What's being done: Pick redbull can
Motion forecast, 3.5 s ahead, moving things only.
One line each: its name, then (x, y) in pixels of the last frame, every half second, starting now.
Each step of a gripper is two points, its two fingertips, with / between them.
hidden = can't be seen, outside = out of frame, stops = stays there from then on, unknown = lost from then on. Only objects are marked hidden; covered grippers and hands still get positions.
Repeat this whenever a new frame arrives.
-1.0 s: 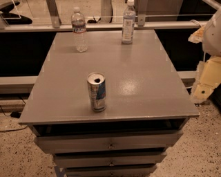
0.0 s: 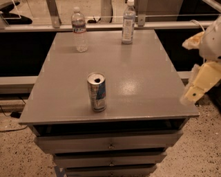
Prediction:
Red Bull can: (97, 92) (97, 92) (97, 92) (97, 92) (97, 92) (99, 90) (101, 88) (102, 87)
robot gripper: (183, 102)/(183, 45) (151, 104)/(157, 57) (116, 105)/(126, 64) (94, 107)/(108, 68) (79, 112)/(95, 73) (82, 104)/(94, 76) (84, 96)/(92, 78) (86, 91)/(92, 80)

